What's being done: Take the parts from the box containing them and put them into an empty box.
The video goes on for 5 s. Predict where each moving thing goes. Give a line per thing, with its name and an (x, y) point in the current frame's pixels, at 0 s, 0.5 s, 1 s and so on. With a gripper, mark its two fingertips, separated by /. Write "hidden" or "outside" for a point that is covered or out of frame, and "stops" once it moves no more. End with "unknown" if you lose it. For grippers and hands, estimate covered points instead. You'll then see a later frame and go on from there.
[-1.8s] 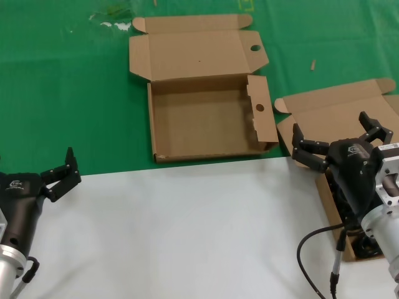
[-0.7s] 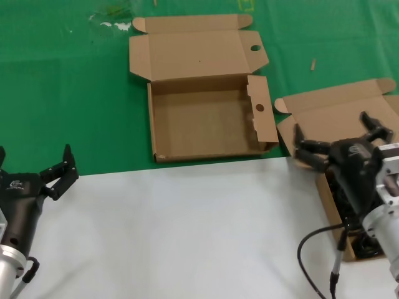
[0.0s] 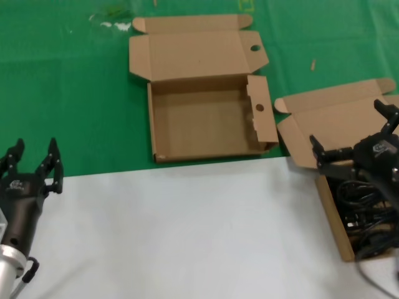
bundled black power cord: (376, 190) (376, 190) (376, 190) (376, 190) (376, 190) (376, 190) (373, 174) (314, 116) (227, 103) (217, 115) (207, 127)
robot's left gripper: (17, 141)/(52, 141) (29, 139)/(42, 139) (33, 139)/(38, 139) stops
robot's right gripper: (312, 141)/(373, 107) (343, 194)/(374, 134) (379, 232)/(376, 165) (368, 215)/(359, 156) (356, 206)/(350, 165) (351, 201)/(348, 180) (350, 172)/(349, 164) (284, 111)/(283, 104) (199, 99)/(198, 92) (180, 116)/(180, 110) (180, 118)/(179, 103)

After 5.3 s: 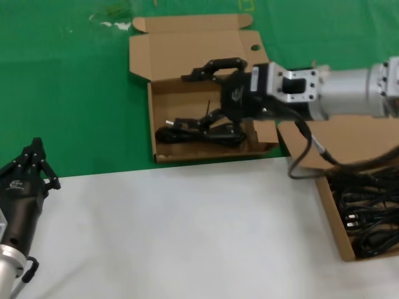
robot's left gripper: (34, 139)/(38, 139) (30, 139)/(41, 139) (23, 140)/(47, 140) (7, 145)/(60, 144) outside/(66, 147) stops
robot's right gripper: (183, 116)/(185, 88) (182, 126)/(192, 72) (181, 120)/(209, 60) (196, 113)/(241, 61) (228, 111)/(283, 75) (271, 121)/(333, 101) (294, 129)/(357, 117) stops

